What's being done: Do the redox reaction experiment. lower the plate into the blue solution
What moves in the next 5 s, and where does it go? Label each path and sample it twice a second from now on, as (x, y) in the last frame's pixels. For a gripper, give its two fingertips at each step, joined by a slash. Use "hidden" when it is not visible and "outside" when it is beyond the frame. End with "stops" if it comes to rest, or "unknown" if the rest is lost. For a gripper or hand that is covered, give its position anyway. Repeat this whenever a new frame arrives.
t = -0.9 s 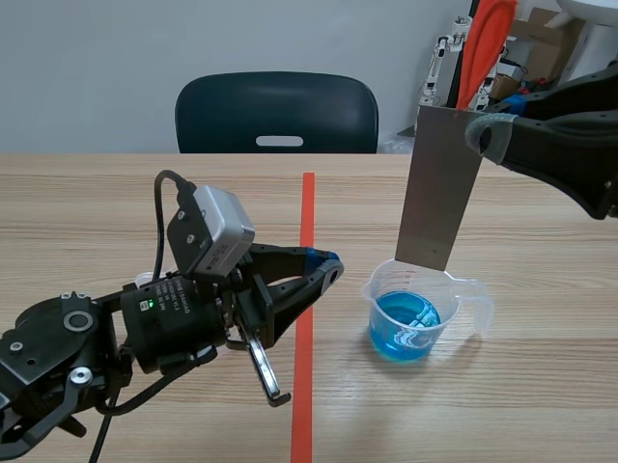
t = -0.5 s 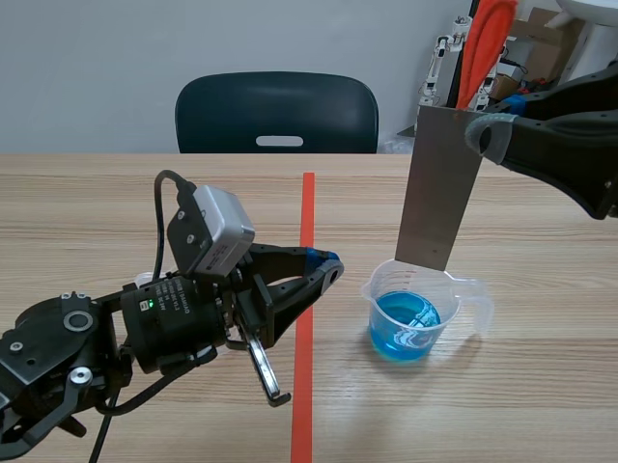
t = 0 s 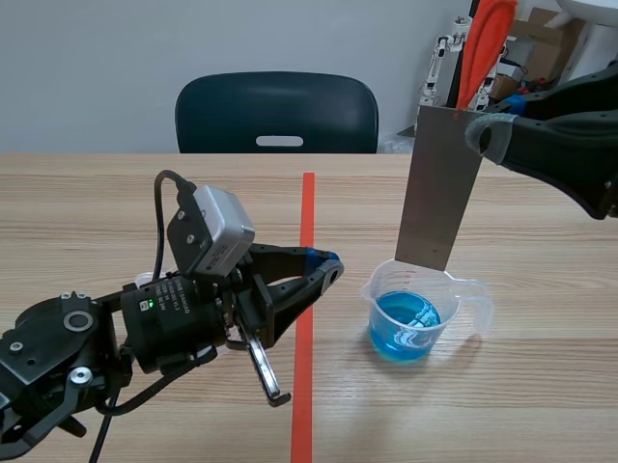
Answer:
metal plate with red ribbon loop: (442, 176) (442, 176) (443, 179) (447, 195) (442, 213) (429, 237) (423, 261) (420, 279) stops
robot's left gripper: (336, 272)/(336, 272) (330, 273)/(330, 273) (291, 287)/(291, 287) (204, 335)/(204, 335) (67, 380)/outside outside outside outside outside outside outside
robot's right gripper: (487, 124)/(487, 124) (487, 124)/(487, 124) (489, 126)/(489, 125) (490, 148)/(490, 148) (478, 173)/(478, 172) (461, 207)/(462, 206) (450, 236)/(450, 235) (443, 256)/(444, 255) stops

